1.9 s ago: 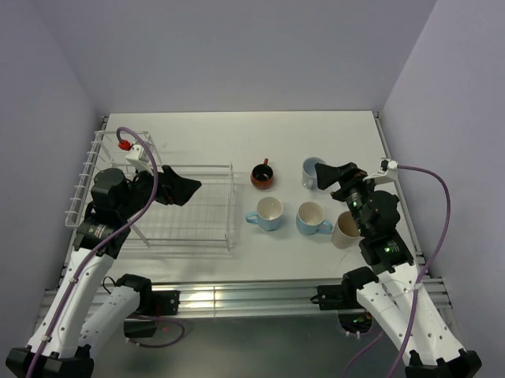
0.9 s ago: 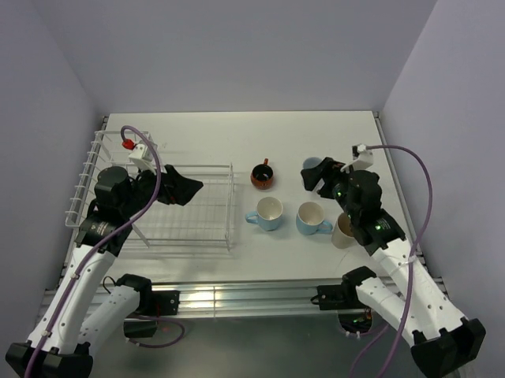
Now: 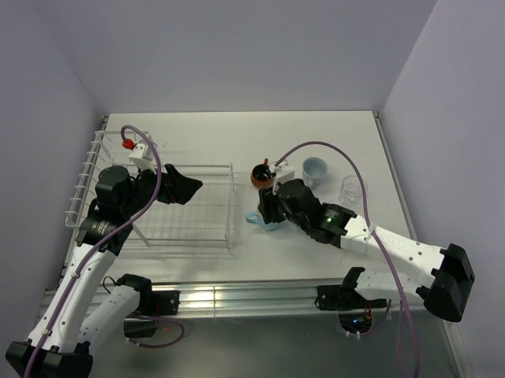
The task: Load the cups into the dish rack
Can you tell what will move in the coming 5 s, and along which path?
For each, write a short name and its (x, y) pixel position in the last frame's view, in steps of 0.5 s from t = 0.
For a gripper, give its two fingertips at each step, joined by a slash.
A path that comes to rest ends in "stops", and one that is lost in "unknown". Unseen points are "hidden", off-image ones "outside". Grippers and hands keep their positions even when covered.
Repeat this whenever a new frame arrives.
light blue mug: (267, 214) (267, 214) (267, 214) (269, 216) (264, 193) (249, 177) (238, 162) (234, 158) stops
robot's left gripper: (181, 178)/(201, 182) (181, 178)/(201, 182) (181, 178)/(201, 182) (181, 179)/(202, 182) (184, 179)/(204, 182) (200, 162)/(214, 171) (214, 151)/(225, 168) (216, 148)/(232, 162) (221, 151)/(235, 165) (227, 157)/(241, 171) (224, 156)/(239, 169)
robot's right gripper: (259, 207)/(273, 201) (258, 217)/(267, 212) (258, 218)/(265, 214) (261, 217)/(261, 217) (260, 193)/(260, 193) (254, 168)/(254, 168) (243, 148)/(243, 148) (245, 146)/(245, 146) stops

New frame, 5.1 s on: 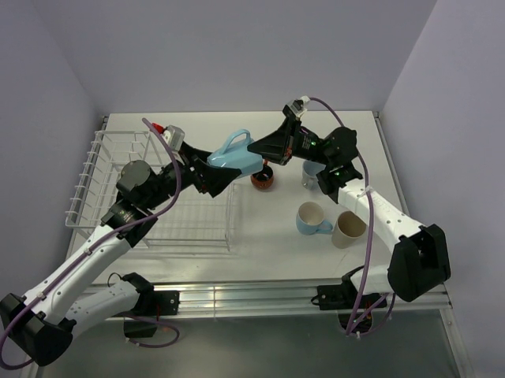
light blue mug: (236, 157) (238, 157) (238, 162) (236, 165) (227, 165) (213, 157) (206, 162) (196, 168) (188, 174) (182, 177) (179, 188)
robot's left gripper: (225, 156)/(239, 169) (227, 157)/(242, 168) (225, 165)/(241, 174) (221, 168)/(239, 175) (210, 170)/(231, 175) (195, 162)/(220, 163) (191, 165)/(218, 166) (182, 170)/(208, 171) (175, 175)/(201, 176) (169, 179)/(194, 179) (165, 190)/(190, 190)
robot's right gripper: (247, 147)/(247, 147) (248, 146)/(248, 147) (247, 146)/(246, 152) (247, 149)/(248, 155) (256, 154)/(260, 159) (267, 157)/(273, 162) (272, 162)/(278, 166) (272, 166)/(279, 170) (271, 168)/(278, 172) stops

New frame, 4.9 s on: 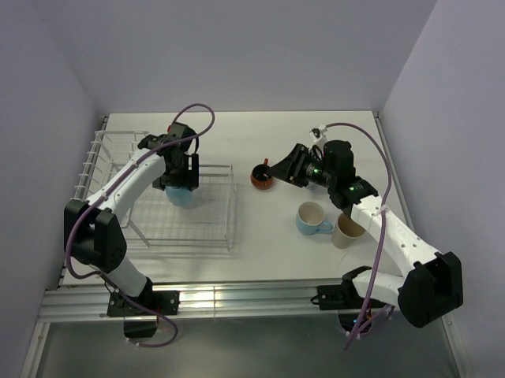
light blue mug: (179, 187) (179, 188) (178, 188) (177, 188) (178, 191) (178, 192) (178, 192) (178, 192) (178, 192) (172, 190) (168, 189)
robot's left gripper: (165, 189)/(191, 189) (164, 191)/(189, 191) (164, 190)/(189, 189) (163, 188)/(188, 188) (161, 187)/(189, 186) (162, 171)/(191, 170) (178, 176)/(204, 178) (198, 201)/(201, 201) (194, 205)/(196, 206) (184, 198)/(187, 198) (180, 195)/(184, 195)

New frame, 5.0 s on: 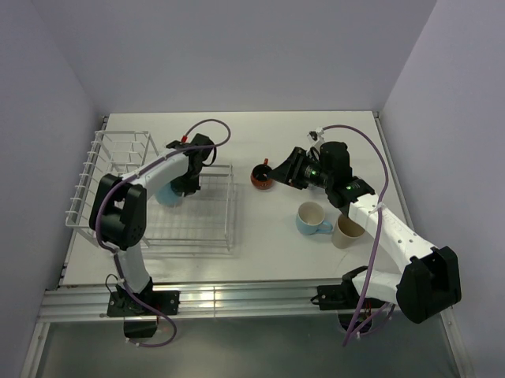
light blue mug: (312, 219) (312, 219) (312, 219) (312, 219) (312, 219) (312, 219) (312, 219) (311, 215) (300, 193) (275, 177) (260, 170)
robot's left gripper: (180, 195)/(184, 195) (176, 191)/(180, 191) (174, 188)/(181, 188) (181, 179)/(194, 180) (197, 162)/(223, 163) (201, 157)/(228, 157) (201, 161)/(228, 162) (200, 164)/(226, 165) (202, 161)/(229, 162) (225, 158)/(239, 165) (235, 158)/(244, 166)
robot's right gripper: (268, 174)/(275, 177) (268, 174)/(275, 177) (270, 175)/(277, 178) (278, 175)/(286, 177) (303, 183)/(313, 186) (292, 207)/(304, 208) (293, 213)/(304, 214) (300, 216)/(300, 216) (289, 191)/(290, 191) (272, 170)/(273, 170) (262, 161)/(262, 161)

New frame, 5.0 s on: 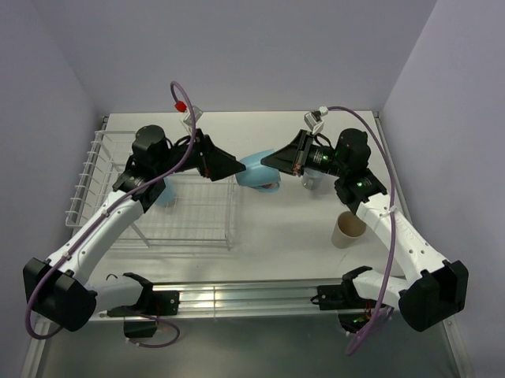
light blue mug: (259, 169) (256, 166) (256, 167) (254, 169) (236, 168) (202, 163) (191, 171) (188, 175) (185, 182) stops
robot's left gripper: (235, 159)/(245, 166) (244, 163)/(253, 171) (247, 165)/(256, 173) (244, 168)/(255, 174) (221, 170)/(239, 172) (182, 168)/(207, 165) (176, 174)/(200, 172) (174, 178)/(198, 176) (172, 186)/(196, 184) stops
robot's right gripper: (262, 160)/(262, 160) (260, 156)/(260, 156) (260, 156)/(260, 156) (263, 157)/(264, 161) (274, 158)/(281, 162) (288, 165)/(300, 169) (290, 169)/(302, 173) (289, 172)/(301, 176) (287, 174)/(299, 178) stops

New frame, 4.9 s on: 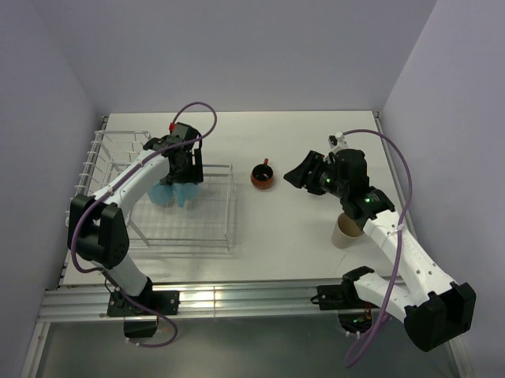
tall beige cup: (348, 229) (348, 229) (348, 229) (348, 229) (348, 229) (348, 229) (348, 229) (348, 229) (347, 229) (340, 223) (302, 189)
robot's left gripper: (172, 184)/(196, 183) (172, 184)/(196, 183) (172, 184)/(196, 183) (169, 180)/(196, 177) (168, 165)/(197, 163) (171, 154)/(203, 152) (177, 158)/(208, 158) (176, 158)/(207, 158) (176, 160)/(207, 159) (178, 162)/(209, 162) (203, 151)/(227, 153)
robot's right gripper: (285, 176)/(297, 180) (285, 176)/(297, 180) (285, 176)/(297, 180) (285, 176)/(297, 180) (294, 173)/(308, 178) (318, 182)/(334, 188) (332, 204)/(350, 210) (330, 216)/(346, 222) (330, 220)/(340, 225) (333, 221)/(333, 221) (290, 163)/(290, 163)

